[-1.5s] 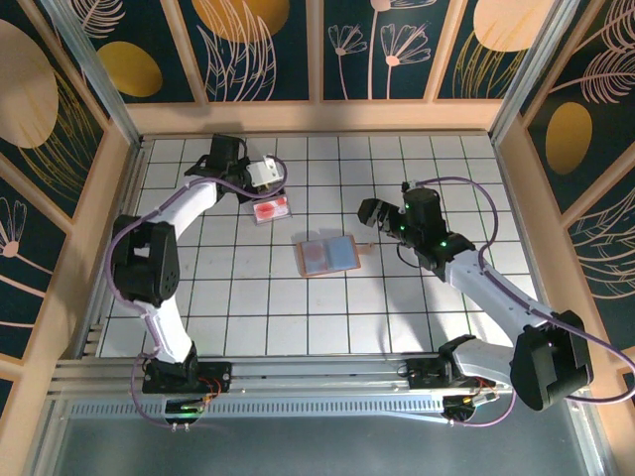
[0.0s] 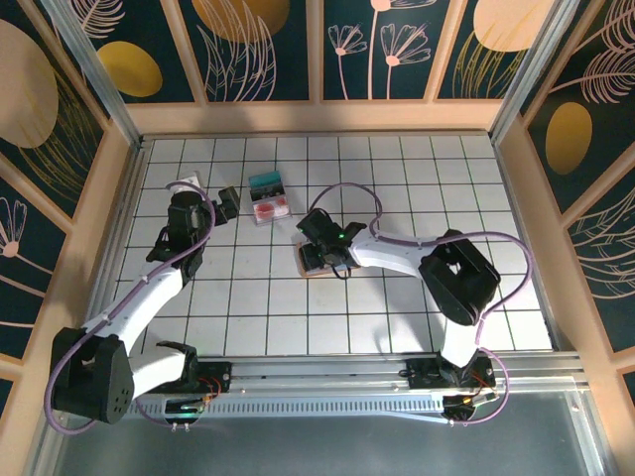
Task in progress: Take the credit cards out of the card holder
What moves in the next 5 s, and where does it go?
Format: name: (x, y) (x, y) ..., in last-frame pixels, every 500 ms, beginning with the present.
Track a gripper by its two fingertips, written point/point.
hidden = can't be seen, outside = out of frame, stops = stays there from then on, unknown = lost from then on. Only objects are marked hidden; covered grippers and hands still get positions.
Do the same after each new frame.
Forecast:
white card with red circles: (316, 257) (310, 259) (305, 262) (303, 263) (305, 262) (310, 262) stops
robot's left gripper: (191, 198)/(225, 187) (188, 202)/(220, 187) (188, 201)/(220, 187) (186, 198)/(218, 183) (186, 198)/(219, 183) (213, 210)/(249, 202) (241, 231)/(278, 231) (258, 240)/(294, 243) (261, 249)/(295, 249) stops
robot's right gripper: (306, 256)/(324, 250) (304, 262)/(323, 254) (305, 261)/(316, 257) (309, 258)/(319, 254) (319, 253)/(331, 249) (333, 259)/(344, 256) (343, 251)/(355, 249) (361, 236)/(371, 236) (331, 245)/(339, 245) (320, 254)/(327, 254) (318, 256)/(325, 257)

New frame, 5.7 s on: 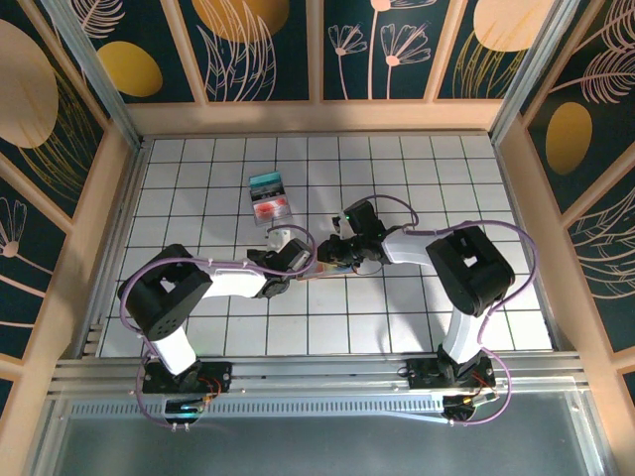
white card with red circles: (312, 261) (311, 261) (312, 260) (314, 259) (316, 257) (319, 256) (320, 256) (320, 256) (319, 255) (330, 247) (339, 230)
robot's left gripper: (260, 252)/(294, 252) (259, 252)/(293, 252) (259, 252)/(292, 252) (259, 251)/(293, 250) (260, 250)/(293, 250) (259, 250)/(292, 250) (259, 245)/(293, 247) (268, 245)/(301, 249) (269, 245)/(303, 249) (266, 247)/(300, 250) (268, 232)/(303, 233)
robot's right gripper: (316, 256)/(320, 257) (314, 256)/(318, 257) (312, 254)/(316, 255) (318, 255)/(321, 257) (323, 252)/(325, 253) (328, 252)/(328, 252) (329, 253)/(329, 253) (327, 253)/(328, 253) (324, 253)/(325, 253) (332, 247)/(332, 247) (343, 232)/(343, 232)

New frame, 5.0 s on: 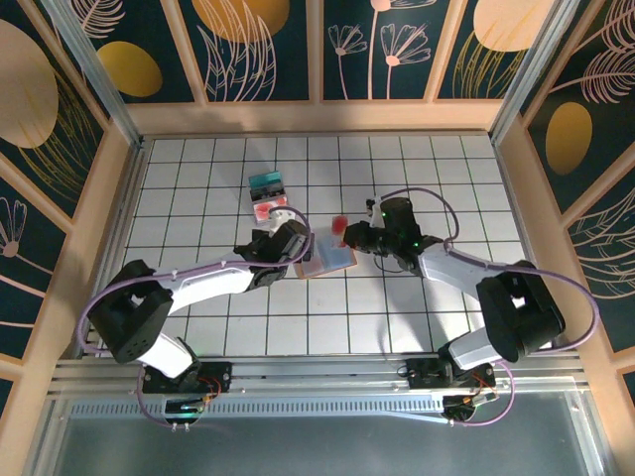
white card with red circles: (339, 230) (346, 216) (338, 201) (331, 200) (328, 202) (317, 198) (287, 185) (271, 191) (271, 199) (272, 205) (272, 208)
robot's left gripper: (268, 231)/(304, 232) (277, 205)/(309, 200) (299, 193)/(317, 191) (315, 196)/(325, 196) (322, 194)/(324, 195) (318, 191)/(318, 191) (287, 183)/(287, 183) (274, 183)/(274, 183) (272, 191)/(272, 191) (272, 196)/(272, 196) (272, 198)/(272, 198)
robot's right gripper: (343, 232)/(343, 232) (352, 216)/(352, 216) (343, 203)/(343, 203) (336, 203)/(336, 203) (333, 205)/(333, 205) (338, 207)/(344, 207) (351, 205)/(374, 206) (362, 206)/(391, 212) stops

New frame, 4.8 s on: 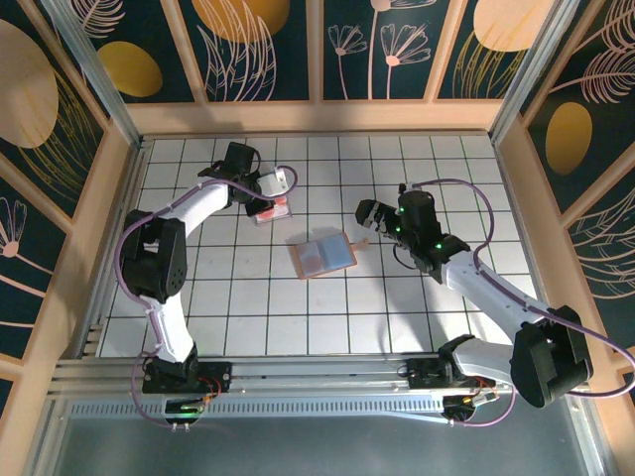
brown card holder with clear sleeves: (324, 256) (324, 256) (324, 256) (324, 256) (324, 256) (324, 256) (324, 256) (321, 257) (312, 260) stops
white card with red circles: (311, 259) (311, 259) (311, 259) (311, 259) hidden hidden hidden hidden (296, 263) (298, 262) (301, 261)
robot's left gripper: (272, 197)/(272, 197) (271, 195)/(273, 200) (269, 188)/(272, 193) (235, 158)/(267, 174) (201, 204)/(236, 197) (197, 219)/(230, 206) (200, 220)/(231, 207) (200, 219)/(232, 206) (206, 216)/(238, 205) (236, 236)/(271, 234) (254, 240)/(288, 242)
robot's right gripper: (363, 205)/(393, 213) (363, 205)/(393, 213) (357, 212)/(382, 217) (323, 236)/(338, 234) (302, 256)/(315, 251) (300, 261)/(317, 253) (301, 265)/(318, 256) (302, 264)/(313, 258) (302, 261)/(306, 259) (308, 255)/(313, 254) (309, 253)/(315, 253)

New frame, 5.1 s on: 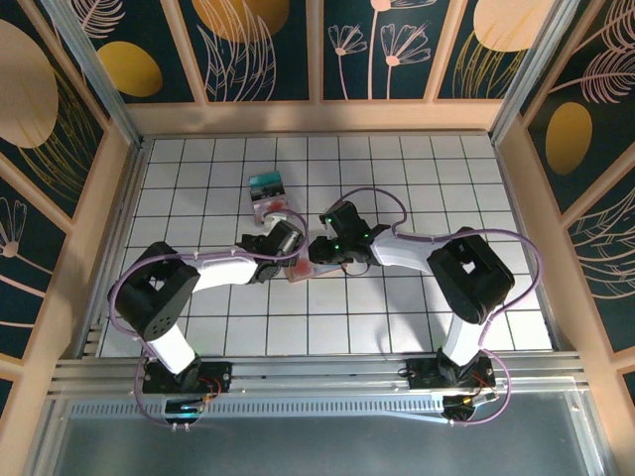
robot's left gripper: (255, 239)/(288, 242) (263, 237)/(296, 241) (283, 228)/(316, 234) (292, 229)/(324, 236) (258, 227)/(293, 223) (252, 249)/(286, 245) stops
robot's right gripper: (310, 252)/(316, 252) (315, 247)/(324, 247) (342, 227)/(354, 229) (356, 217)/(373, 220) (346, 225)/(355, 226) (308, 241)/(315, 241) (306, 255)/(313, 255) (310, 256)/(316, 256) (310, 257)/(316, 258) (308, 259)/(312, 259) (307, 257)/(310, 258)

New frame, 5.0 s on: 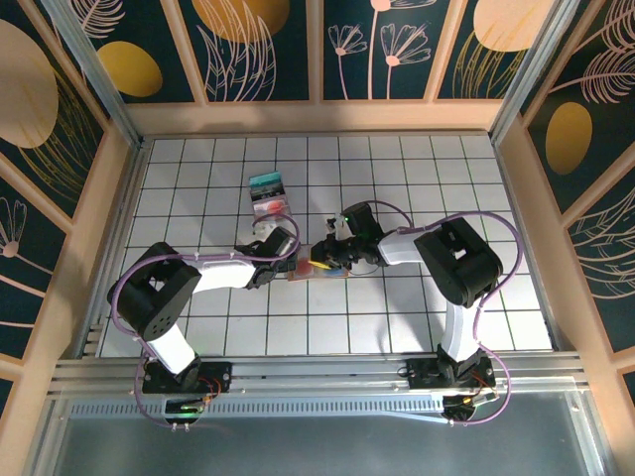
white card with red circles: (305, 262) (305, 261) (305, 259) (306, 259) (307, 258) (314, 257) (315, 256) (315, 256) (313, 257) (314, 255) (321, 246)
robot's right gripper: (307, 257)/(310, 258) (305, 257)/(308, 259) (310, 253)/(311, 255) (309, 250)/(312, 251) (312, 252)/(313, 253) (320, 252)/(321, 252) (322, 251)/(324, 252) (319, 249)/(322, 251) (316, 253)/(317, 254) (319, 251)/(319, 251) (326, 243)/(326, 243)

